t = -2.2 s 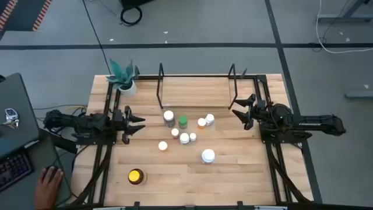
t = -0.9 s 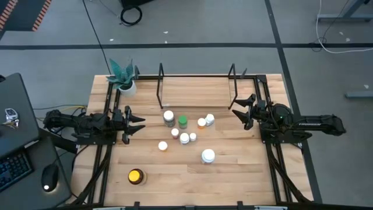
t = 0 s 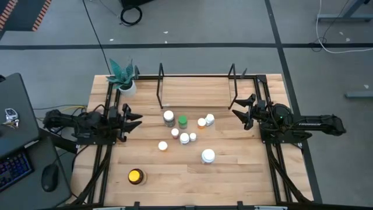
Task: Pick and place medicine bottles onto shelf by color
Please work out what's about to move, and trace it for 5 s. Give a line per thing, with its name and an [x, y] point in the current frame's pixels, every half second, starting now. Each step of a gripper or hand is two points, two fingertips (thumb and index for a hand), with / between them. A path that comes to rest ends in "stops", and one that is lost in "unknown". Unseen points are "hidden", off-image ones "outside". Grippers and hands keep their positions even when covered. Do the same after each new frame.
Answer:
robot's left gripper: [143, 116]/[142, 122] [147, 119]/[147, 124] [151, 121]/[151, 127] [157, 120]/[157, 127] [161, 114]/[163, 122] [168, 108]/[168, 119] [170, 108]/[170, 120] [171, 109]/[170, 121] [170, 111]/[169, 123] [170, 113]/[168, 125] [170, 114]/[168, 124]

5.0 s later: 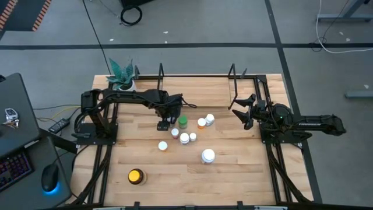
gray bottle with white cap: [169, 118] [171, 115] [174, 103] [177, 85] [175, 77] [174, 77] stops
human hand: outside outside outside outside [163, 201]/[156, 185] [161, 198]/[155, 183] [161, 197]/[156, 182] [161, 197]/[156, 181] [161, 198]/[155, 181] [170, 206]/[163, 193] outside
robot's left gripper: [170, 114]/[168, 124] [171, 111]/[170, 121] [175, 93]/[175, 105] [178, 76]/[179, 87] [172, 68]/[173, 78] [172, 71]/[173, 81] [172, 72]/[173, 82] [171, 71]/[172, 83] [171, 70]/[172, 82] [176, 65]/[178, 78] [185, 85]/[185, 97]

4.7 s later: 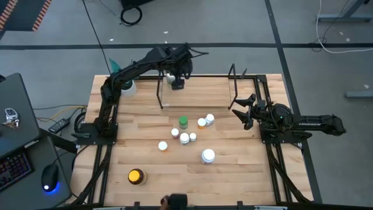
robot's left gripper: [182, 69]/[183, 82] [184, 97]/[184, 108] [172, 113]/[172, 121] [162, 124]/[160, 132] [153, 131]/[151, 138] [141, 151]/[137, 158] [152, 155]/[148, 162] [143, 162]/[137, 173] [135, 167]/[129, 180] [132, 169]/[128, 186] [135, 170]/[132, 187]

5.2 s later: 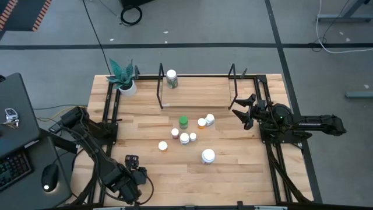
brown bottle with yellow cap: hidden hidden hidden hidden hidden [158, 135] [168, 114] [170, 91] [171, 89] [171, 86] [172, 85]
robot's left gripper: [137, 170]/[134, 187] [139, 170]/[137, 187] [140, 171]/[137, 186] [142, 160]/[139, 175] [150, 144]/[145, 159] [154, 126]/[153, 140] [166, 103]/[167, 117] [169, 84]/[170, 96] [169, 78]/[171, 90] [171, 78]/[172, 89] [173, 77]/[174, 89]

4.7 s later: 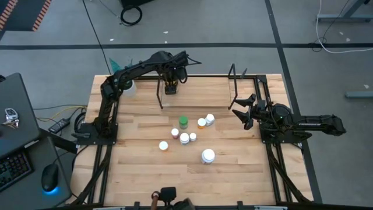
brown bottle with yellow cap: [171, 85] [172, 85] [172, 85] [172, 86] [172, 88] [172, 89] [172, 91] stops
human hand: [165, 208]/[156, 194] [165, 208]/[156, 194] [165, 208]/[156, 194] [165, 209]/[157, 196] [166, 209]/[157, 197] [166, 209]/[158, 199] [166, 209]/[158, 201] [166, 207]/[156, 200] [162, 196]/[152, 186] [159, 188]/[149, 174] [160, 187]/[151, 173]
robot's left gripper: [171, 78]/[172, 89] [173, 77]/[174, 89] [172, 78]/[173, 89] [172, 78]/[172, 90] [171, 79]/[172, 90] [173, 82]/[173, 95] [173, 83]/[173, 97] [172, 80]/[172, 94] [177, 57]/[182, 72] [171, 47]/[178, 56] [169, 51]/[175, 59]

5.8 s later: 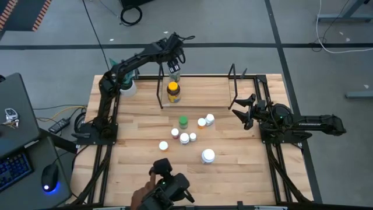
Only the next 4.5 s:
human hand: [161, 187]/[153, 172] [161, 188]/[154, 174] [162, 190]/[154, 176] [162, 192]/[154, 177] [166, 196]/[161, 185] [169, 196]/[165, 185] [171, 197]/[166, 186] [177, 205]/[171, 196] outside outside
robot's left gripper: [171, 53]/[174, 60] [171, 55]/[174, 61] [173, 59]/[175, 65] [172, 56]/[174, 62] [180, 61]/[182, 66] [183, 65]/[185, 69] [181, 67]/[182, 71] [190, 63]/[191, 66] [195, 75]/[195, 75] [196, 90]/[197, 90]

